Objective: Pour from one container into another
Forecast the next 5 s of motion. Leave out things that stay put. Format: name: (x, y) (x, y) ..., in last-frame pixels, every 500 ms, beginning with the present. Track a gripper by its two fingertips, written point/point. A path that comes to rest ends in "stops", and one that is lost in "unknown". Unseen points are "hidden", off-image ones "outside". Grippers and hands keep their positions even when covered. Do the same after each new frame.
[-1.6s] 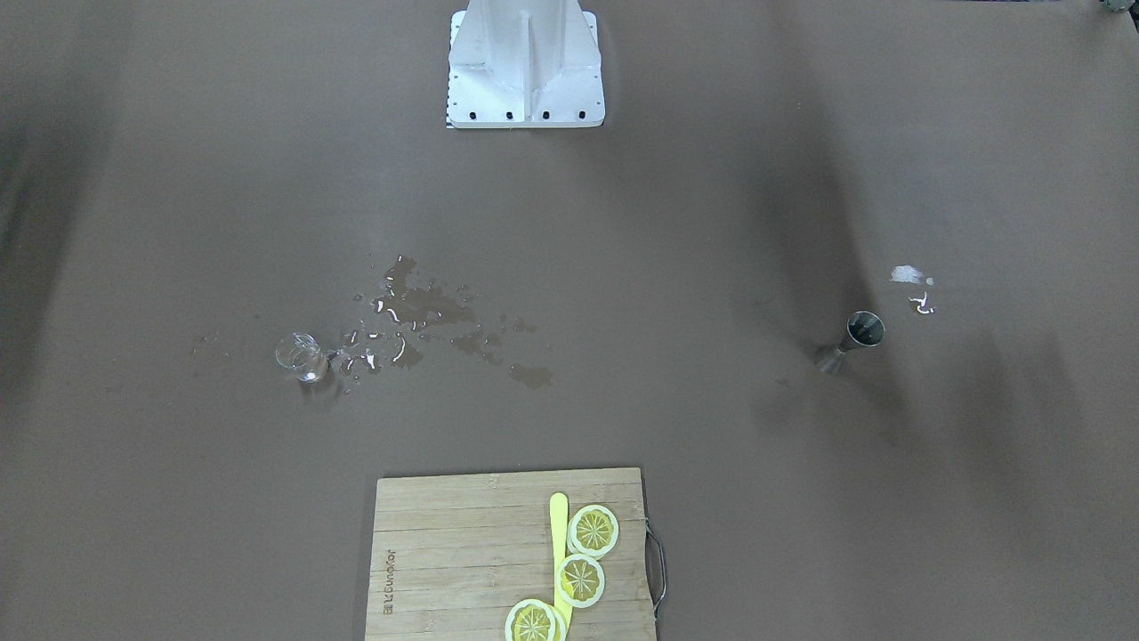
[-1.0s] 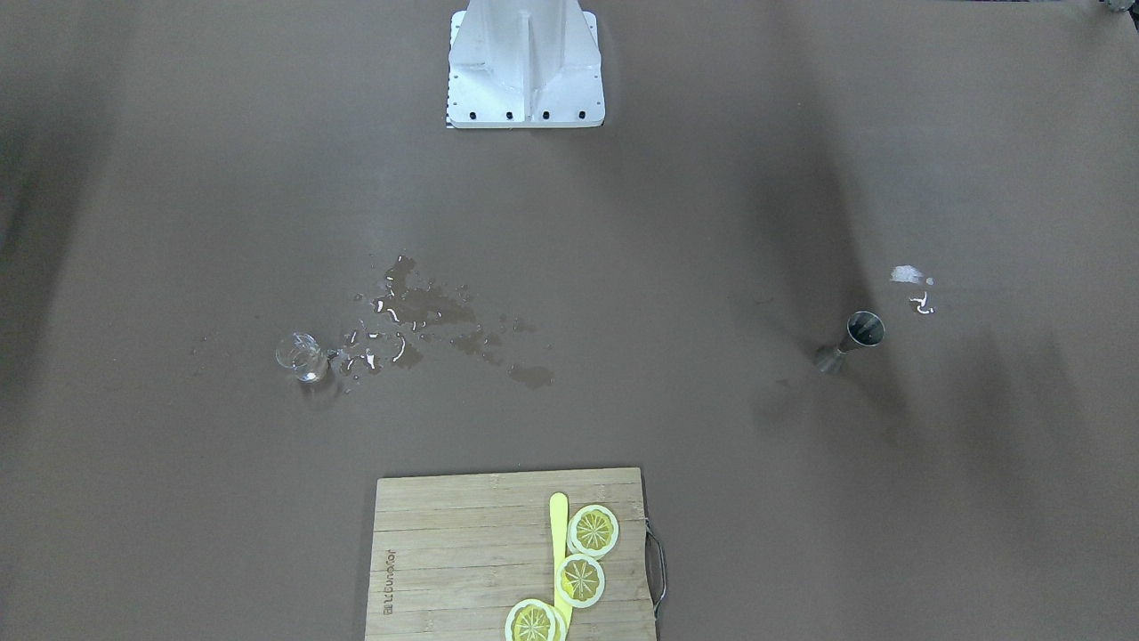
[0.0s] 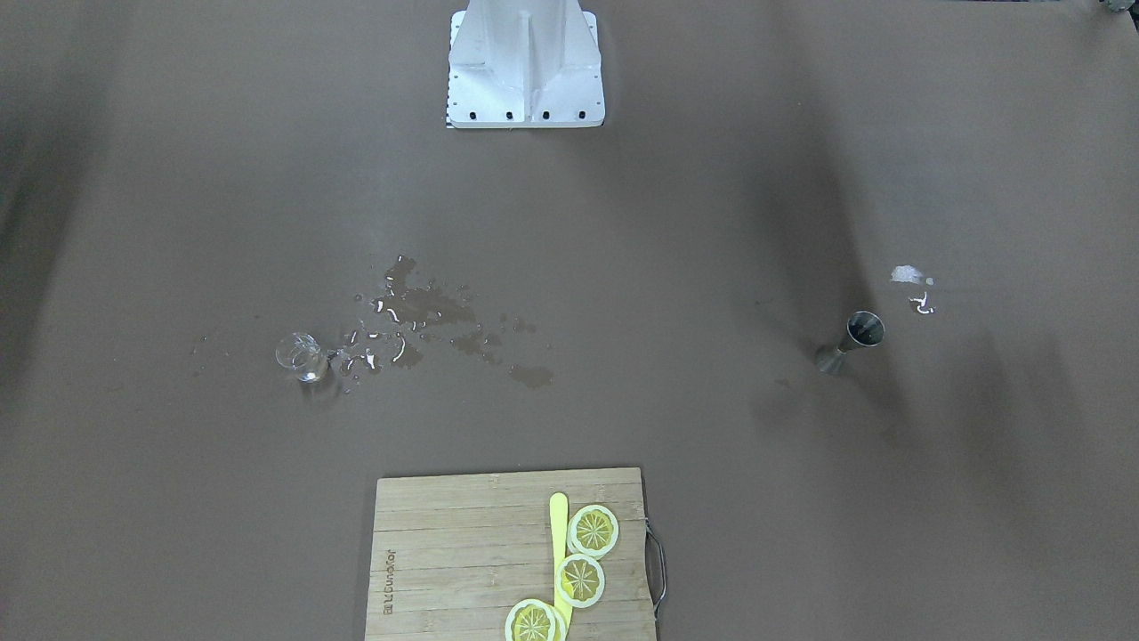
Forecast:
robot's left gripper: outside outside outside outside outside outside outside outside/(1109, 242) (1130, 237)/(1067, 239) (1060, 231)/(1001, 239) (991, 244)/(938, 249)
robot's right gripper: outside outside outside outside outside outside outside outside outside (53, 278)/outside (105, 285)/(55, 347)

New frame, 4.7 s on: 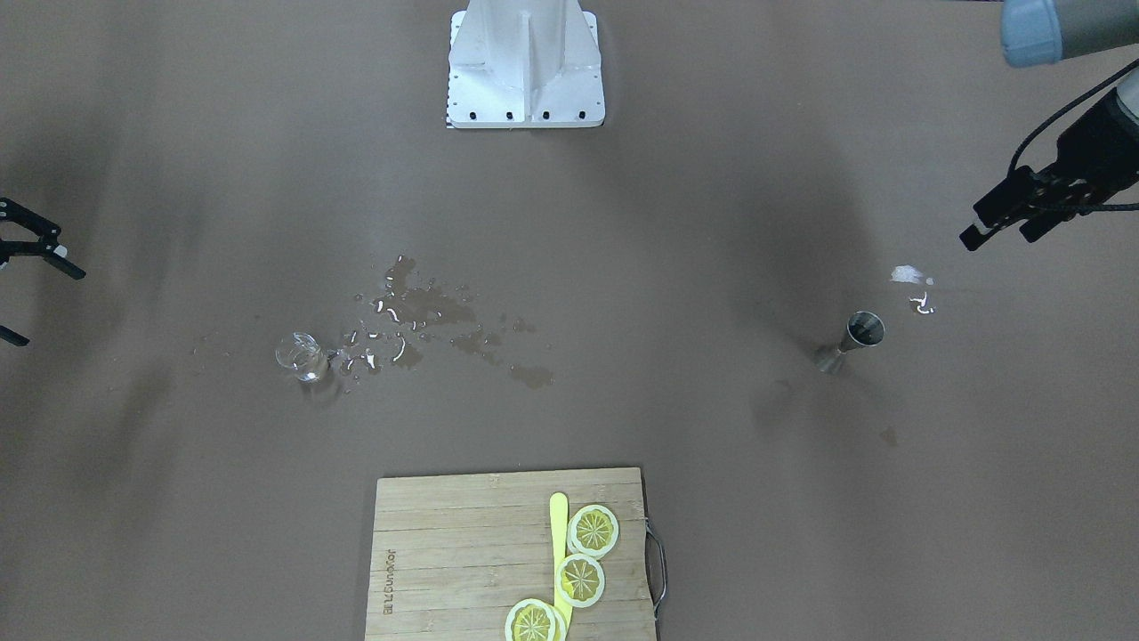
robot's left gripper: (1025, 237)/(969, 244) (969, 241)/(917, 245) (921, 226)/(867, 230) (895, 223)/(841, 229) (892, 225)/(837, 232) (890, 237)/(833, 244) (888, 256)/(830, 265) (888, 282)/(830, 290) (886, 299)/(829, 308) (876, 312)/(818, 321) (869, 311)/(810, 319)
robot's right gripper: (79, 280)/(26, 341) (117, 293)/(69, 357) (130, 293)/(88, 359) (143, 275)/(112, 343) (150, 285)/(125, 353) (182, 298)/(163, 362) (221, 307)/(207, 366) (239, 320)/(227, 379) (242, 314)/(236, 373) (239, 311)/(238, 369) (245, 317)/(246, 374)

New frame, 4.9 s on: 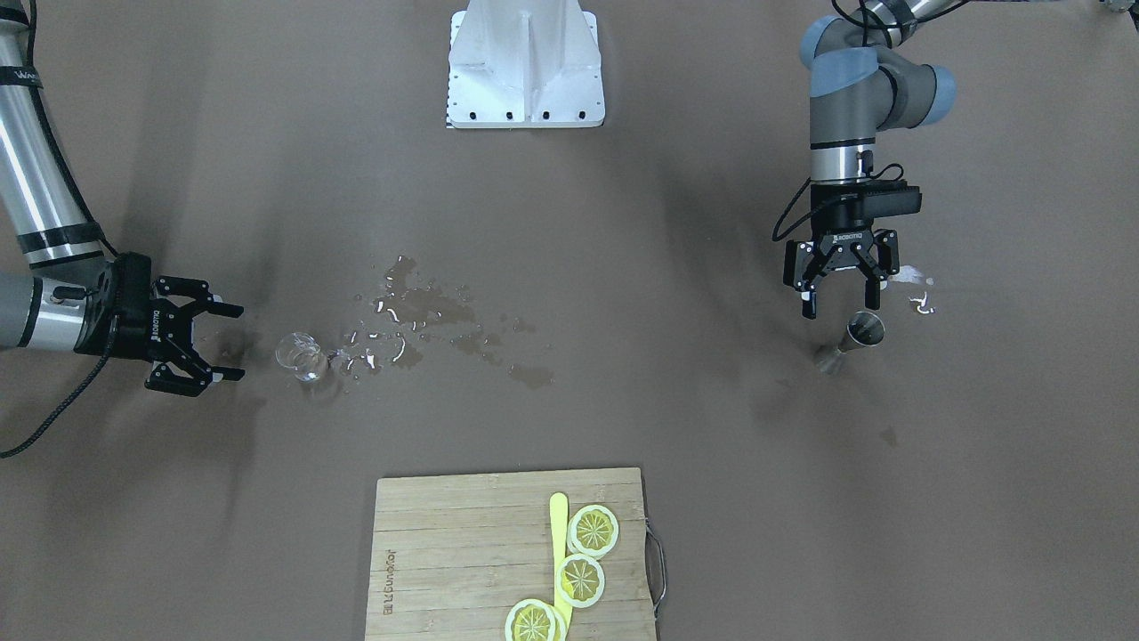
robot's left gripper: (871, 311)/(812, 319) (857, 317)/(799, 326) (865, 320)/(806, 329) (877, 321)/(818, 332) (868, 330)/(812, 341) (869, 333)/(813, 344) (865, 339)/(820, 348) (855, 345)/(828, 350) (860, 345)/(828, 351) stops
robot's right gripper: (243, 316)/(243, 373) (251, 321)/(253, 378) (264, 332)/(265, 390) (285, 338)/(285, 396) (297, 339)/(297, 396) (303, 340)/(303, 398) (309, 341)/(309, 398) (314, 342)/(314, 395) (317, 347)/(317, 391) (318, 349)/(317, 388) (319, 351)/(319, 381)

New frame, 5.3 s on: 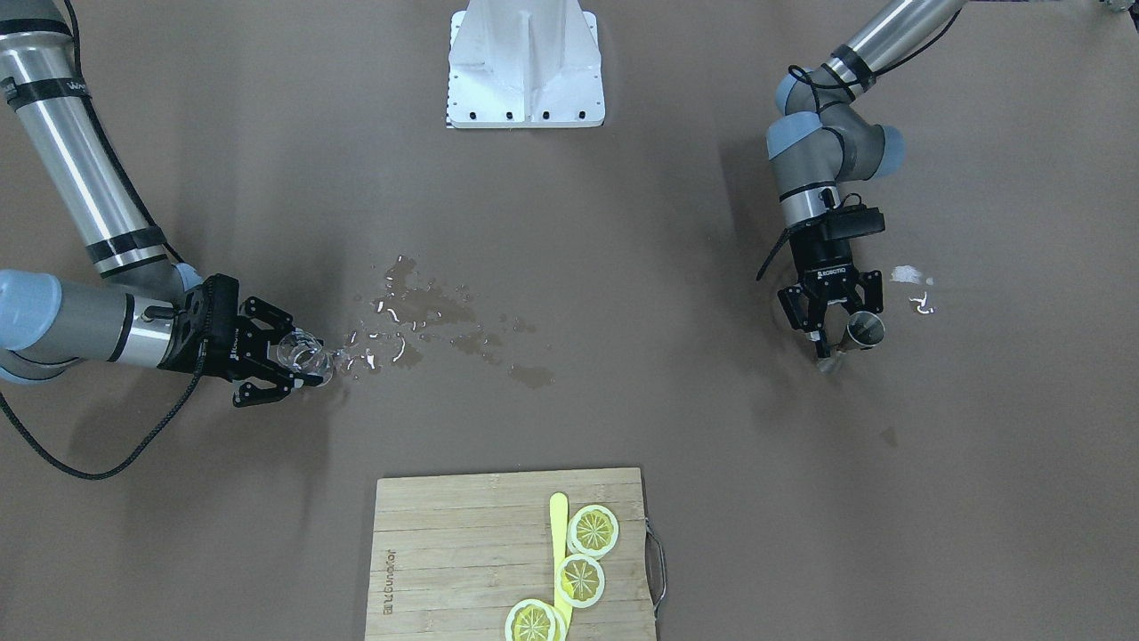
small clear glass cup: (304, 358) (311, 355) (317, 352) (308, 345) (277, 330) (247, 316) (240, 314) (238, 315) (237, 315) (239, 307) (245, 286)
steel double-cone jigger: (851, 340) (851, 340) (851, 340) (817, 339) (737, 337) (657, 335) (579, 307) (501, 273) (450, 233) (434, 212) (437, 224)
robot's left gripper: (866, 350)/(827, 358) (872, 356)/(836, 364) (856, 363)/(843, 366) (844, 363)/(830, 364) (741, 365)/(724, 363) (655, 365)/(639, 360) (590, 361)/(574, 356) (498, 313)/(484, 306) (442, 253)/(432, 244) (416, 233)/(408, 223) (419, 249)/(411, 239)
robot's right gripper: (321, 349)/(320, 380) (324, 354)/(322, 387) (338, 356)/(334, 393) (326, 338)/(315, 377) (262, 314)/(247, 352) (267, 313)/(252, 349) (262, 318)/(249, 354) (261, 317)/(249, 353) stops

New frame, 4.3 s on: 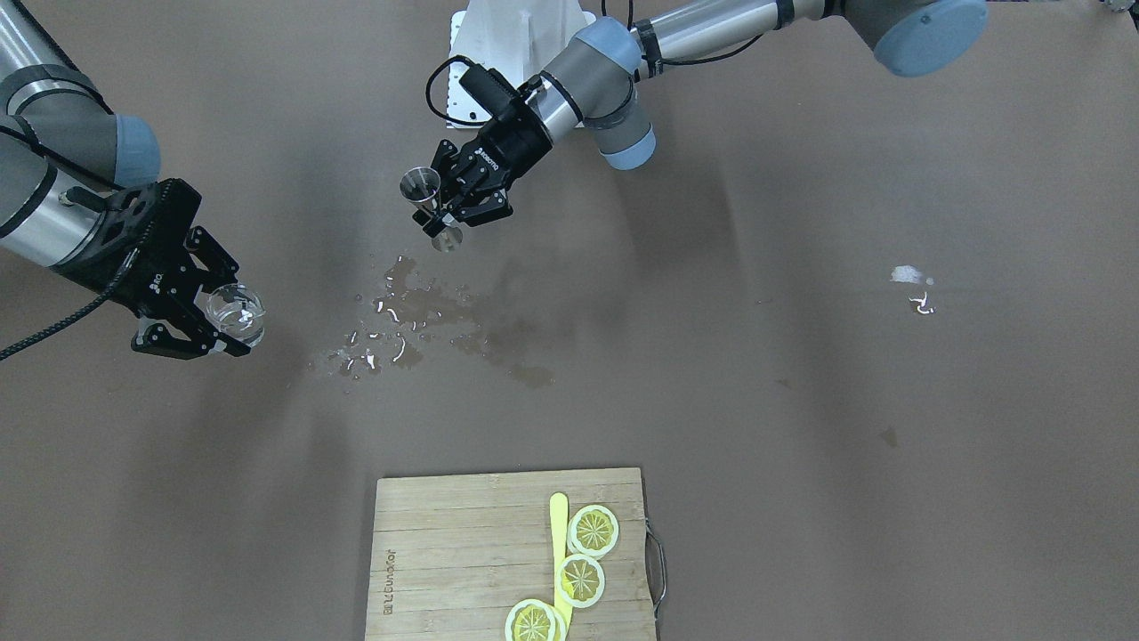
small clear glass cup: (237, 315) (242, 295) (248, 274) (256, 256) (281, 255) (304, 253) (315, 244) (327, 241) (334, 242) (341, 232) (348, 218)
steel double-cone jigger: (432, 207) (436, 219) (439, 231) (441, 242) stops
robot's left gripper: (426, 235)/(417, 225) (415, 241)/(406, 231) (430, 261)/(421, 252) (438, 271)/(428, 262) stops
robot's right gripper: (258, 315)/(246, 351) (259, 312)/(247, 347) (255, 297)/(244, 330) (273, 266)/(266, 298) (295, 269)/(290, 302) (317, 261)/(312, 294) (326, 248)/(321, 283) (334, 248)/(331, 282) (334, 258)/(334, 291) (342, 238)/(344, 271) (346, 222)/(348, 256)

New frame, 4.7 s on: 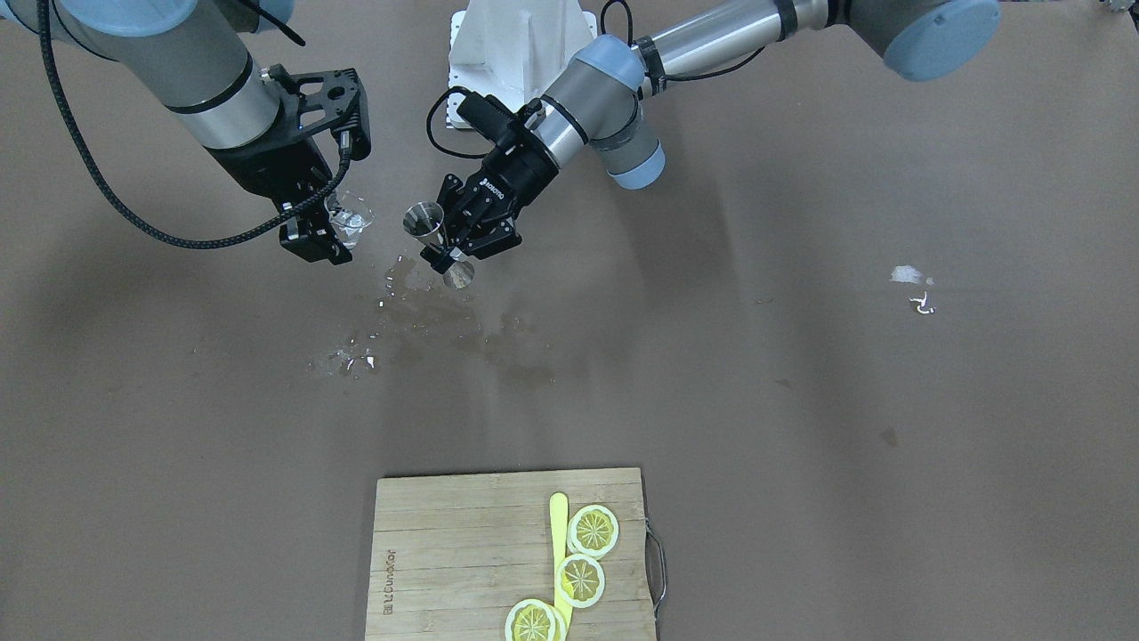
small clear glass cup: (344, 221) (351, 216) (358, 212) (364, 208) (361, 205) (360, 201) (361, 198) (369, 206) (377, 215) stops
robot's right gripper: (343, 228)/(345, 261) (351, 220)/(353, 254) (360, 215)/(362, 250) (362, 209)/(363, 244) (360, 204)/(360, 240) (357, 202)/(356, 238) (355, 201)/(354, 237) (356, 202)/(355, 238) (364, 216)/(362, 252) stops

